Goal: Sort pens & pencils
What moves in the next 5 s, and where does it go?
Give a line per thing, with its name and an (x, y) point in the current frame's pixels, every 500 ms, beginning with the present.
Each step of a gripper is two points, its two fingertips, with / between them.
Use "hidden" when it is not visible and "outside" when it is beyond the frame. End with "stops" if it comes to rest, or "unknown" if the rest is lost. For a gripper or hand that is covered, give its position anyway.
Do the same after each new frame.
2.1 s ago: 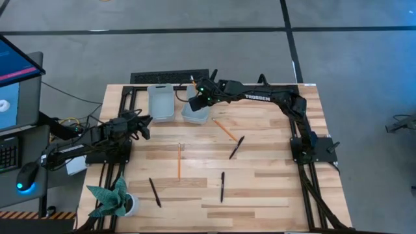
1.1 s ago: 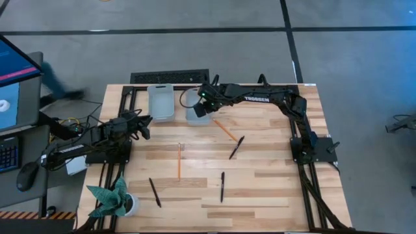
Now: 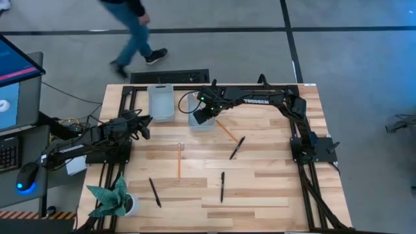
robot's right gripper: (205, 116)/(206, 115) (205, 116)/(207, 115) (203, 116)/(206, 114) (200, 106)/(204, 105) (220, 115)/(223, 112) (224, 114)/(227, 111) (227, 117)/(229, 114) (231, 124)/(233, 122) (228, 131)/(231, 129) (226, 132)/(231, 127) (228, 130)/(234, 124)

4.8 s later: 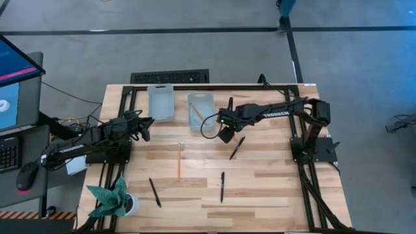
orange pencil: (226, 131) (226, 131) (226, 131) (227, 130) (227, 130) (226, 127) (225, 123) (217, 114) (205, 102) (198, 100) (195, 103)
robot's right gripper: (227, 132)/(234, 125) (226, 130)/(233, 125) (227, 137)/(233, 131) (227, 137)/(230, 133) (228, 136)/(229, 135) (228, 134)/(229, 133) (227, 128)/(228, 127) (216, 120)/(218, 119) (203, 110)/(205, 109) (202, 106)/(203, 105) (195, 109)/(197, 108)

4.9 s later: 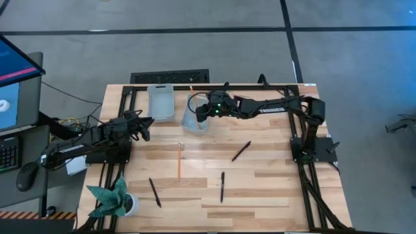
orange pencil: (194, 101) (195, 110) (196, 114) stops
robot's right gripper: (197, 108)/(198, 108) (197, 117)/(199, 116) (197, 117)/(199, 116) (195, 116)/(198, 115) (185, 107)/(188, 106) (181, 107)/(183, 105) (207, 96)/(209, 93) (238, 101)/(241, 98) (249, 127)/(252, 126) (246, 144)/(249, 144) (233, 147)/(240, 149)

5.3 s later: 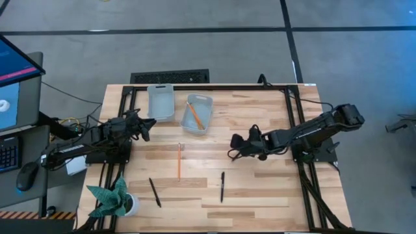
black pen: (241, 151) (241, 151) (241, 151) (242, 151) (243, 153) (245, 154) (246, 155) stops
robot's right gripper: (234, 146)/(241, 149) (241, 144)/(248, 147) (242, 145)/(249, 148) (246, 148)/(254, 151) (250, 149)/(259, 152) (248, 150)/(257, 153) (247, 150)/(255, 152) (247, 149)/(255, 152) (247, 149)/(254, 152) (248, 150)/(252, 151) (248, 150)/(251, 151)

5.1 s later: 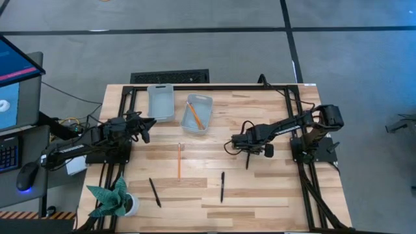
black pen: (248, 156) (248, 156) (245, 152) (236, 143) (222, 121) (206, 103) (196, 93) (194, 95) (193, 98) stops
robot's left gripper: (155, 119)/(156, 121) (155, 119)/(156, 121) (155, 119)/(156, 121) (155, 119)/(156, 121) (157, 122)/(158, 123) (158, 118)/(159, 122) (157, 115)/(158, 118) (167, 113)/(168, 117) (187, 106)/(188, 112) (201, 102)/(202, 109) (202, 101)/(203, 104)
robot's right gripper: (248, 150)/(251, 151) (248, 150)/(251, 151) (243, 146)/(246, 146) (235, 138)/(237, 139) (219, 114)/(222, 114) (207, 96)/(209, 95) (194, 92)/(196, 90) (193, 94)/(195, 93) stops

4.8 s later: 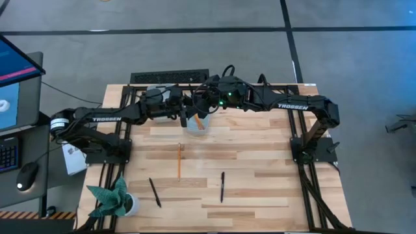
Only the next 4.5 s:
black pen: (192, 99) (192, 99) (192, 99) (192, 99) (192, 99) (193, 101) (193, 104) (189, 105) (178, 103) (164, 97)
robot's left gripper: (202, 101)/(204, 106) (203, 102)/(203, 103) (203, 101)/(203, 102) (203, 101)/(203, 102) (203, 101)/(203, 102) (202, 102)/(202, 103) (201, 102)/(201, 102) (197, 102)/(197, 102) (184, 99)/(185, 100) (168, 93)/(168, 94)
robot's right gripper: (191, 96)/(193, 94) (192, 96)/(193, 94) (192, 96)/(193, 94) (191, 97)/(194, 94) (191, 97)/(194, 94) (191, 97)/(194, 94) (193, 98)/(196, 95) (204, 105)/(208, 102) (208, 107)/(211, 104) (209, 106)/(212, 103)

